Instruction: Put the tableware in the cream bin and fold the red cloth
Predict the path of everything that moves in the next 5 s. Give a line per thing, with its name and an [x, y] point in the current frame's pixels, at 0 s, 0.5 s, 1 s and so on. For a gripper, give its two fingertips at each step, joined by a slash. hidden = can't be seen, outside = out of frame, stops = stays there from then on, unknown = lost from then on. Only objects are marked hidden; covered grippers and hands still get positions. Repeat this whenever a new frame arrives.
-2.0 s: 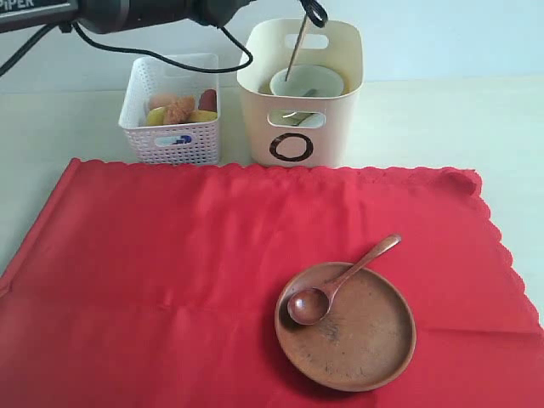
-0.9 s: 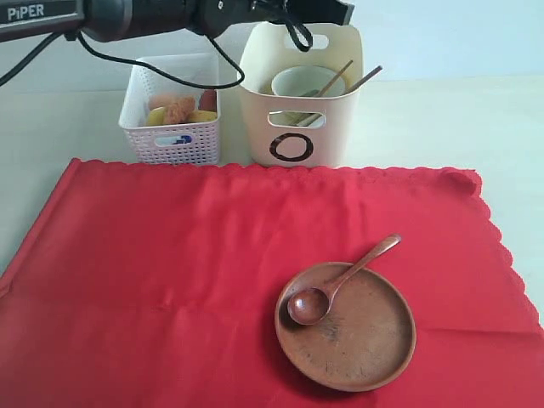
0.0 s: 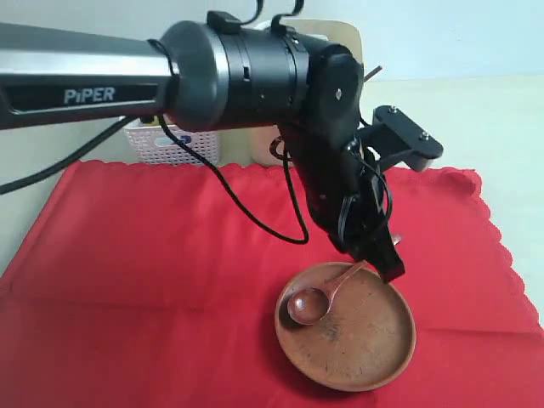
brown wooden spoon: [337, 284] [337, 284] [336, 279] [335, 274] [334, 275] [331, 188] [321, 62] [308, 59] [323, 148] [315, 326] [314, 324]
robot's left gripper: [357, 239]/[368, 254] [371, 242]/[400, 278] [390, 252]/[393, 255] [389, 250]/[394, 256] [380, 238]/[408, 271] [403, 184]/[414, 196] outside outside outside [311, 10]/[331, 14] [300, 164]/[301, 164]

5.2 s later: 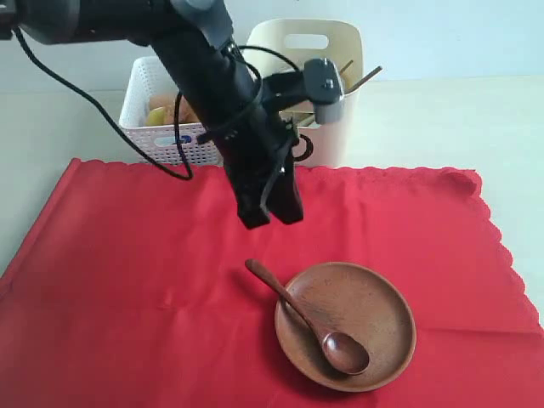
brown wooden spoon: [314, 324] [314, 324] [313, 312] [318, 249] [334, 32] [296, 33] [305, 104] stops
robot's left gripper: [299, 218]/[299, 221] [314, 288]/[305, 326] [310, 303]/[303, 333] [306, 273]/[305, 280] outside/[330, 4] [300, 1]/[317, 9] [297, 14]/[307, 18] [273, 91]/[273, 91] [297, 249]/[297, 249] [297, 245]/[314, 263] [304, 274]/[320, 295]

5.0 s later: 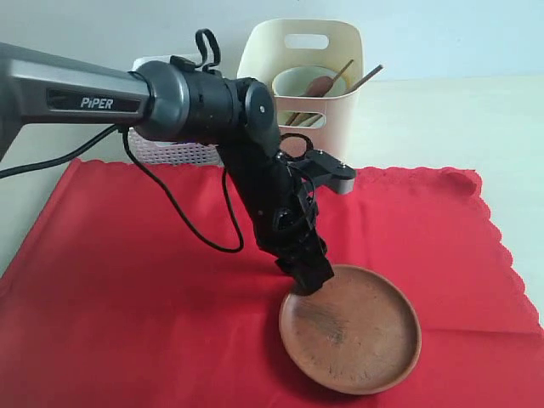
brown wooden plate: [350, 329] [353, 340] [358, 321] [365, 197] [323, 68] [296, 67] [298, 92] stops
white bowl: [307, 88] [307, 88] [307, 88] [307, 88] [307, 88] [300, 84] [295, 79] stops
robot's left gripper: [304, 274]/[320, 295] [323, 289]/[330, 297] [326, 283]/[331, 290] [323, 169]/[327, 172] outside [251, 39]/[263, 33] [245, 43]/[275, 29] [261, 37]/[265, 35] outside outside outside

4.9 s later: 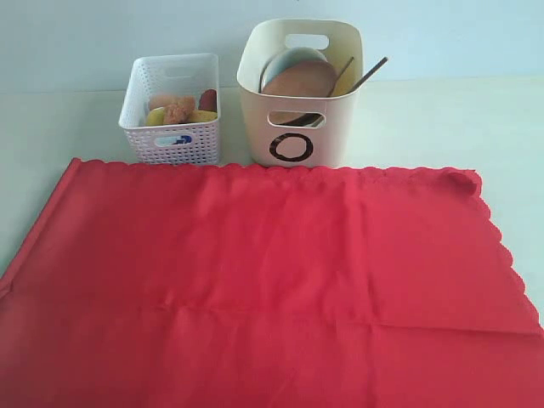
red cloth: [270, 291] [270, 291] [270, 291] [270, 291] [271, 290] [259, 288] [240, 285] [224, 283] [216, 284] [207, 285] [229, 291]
robot's left gripper: outside [38, 62]/[39, 62] [37, 148]/[71, 153] [34, 215]/[73, 217] [31, 246]/[70, 246] [51, 238]/[62, 238] [51, 245]/[55, 245] outside outside [105, 188]/[110, 189] [210, 225]/[214, 228]
robot's right gripper: outside outside outside outside outside outside outside [512, 262]/[512, 262] [324, 308]/[324, 308] [319, 317]/[319, 317] [329, 286]/[329, 286]

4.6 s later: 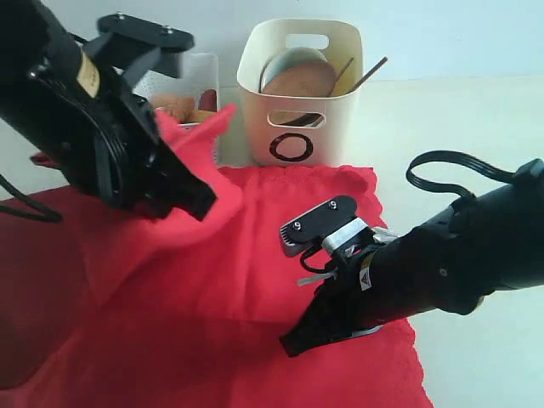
red cloth: [206, 285] [235, 293] [259, 302] [270, 305] [273, 302] [274, 302] [273, 302] [279, 299] [308, 277] [325, 277] [329, 291]
robot's left gripper: [154, 205]/[159, 207] [219, 214]/[223, 216] [305, 208]/[352, 233] [217, 158]/[242, 172] [180, 243]/[182, 245] [168, 276]/[170, 277] [166, 282]/[168, 283] [167, 281]/[169, 283] [164, 283]/[166, 285] [161, 288]/[163, 289] [160, 288]/[162, 290]
robot's right gripper: [319, 317]/[319, 317] [352, 258]/[352, 258] [407, 199]/[407, 199] [411, 202]/[412, 202] [364, 263]/[365, 263] [399, 248]/[444, 233] [389, 289]/[422, 278] [402, 268]/[403, 267] [368, 138]/[369, 137] [419, 240]/[420, 240] [436, 261]/[453, 253]

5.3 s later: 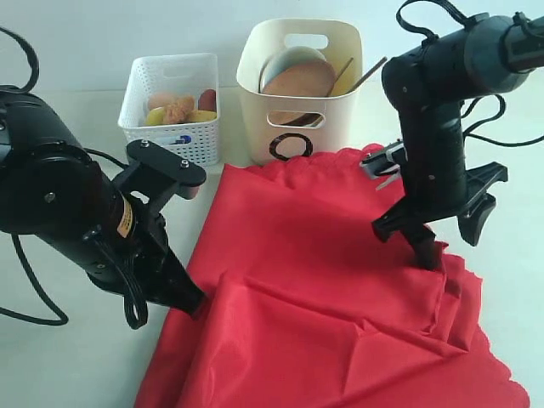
red cloth: [325, 296] [325, 296] [325, 296] [325, 296] [332, 292] [339, 288] stops
robot's right gripper: [427, 265]/[469, 242] [376, 237]/[419, 217] [369, 254]/[406, 232] [386, 246]/[394, 240] [382, 168]/[382, 168] [381, 175]/[381, 175] [370, 191]/[407, 167] [354, 106]/[392, 94] [424, 249]/[460, 243] [451, 261]/[485, 268] [467, 265]/[469, 266]

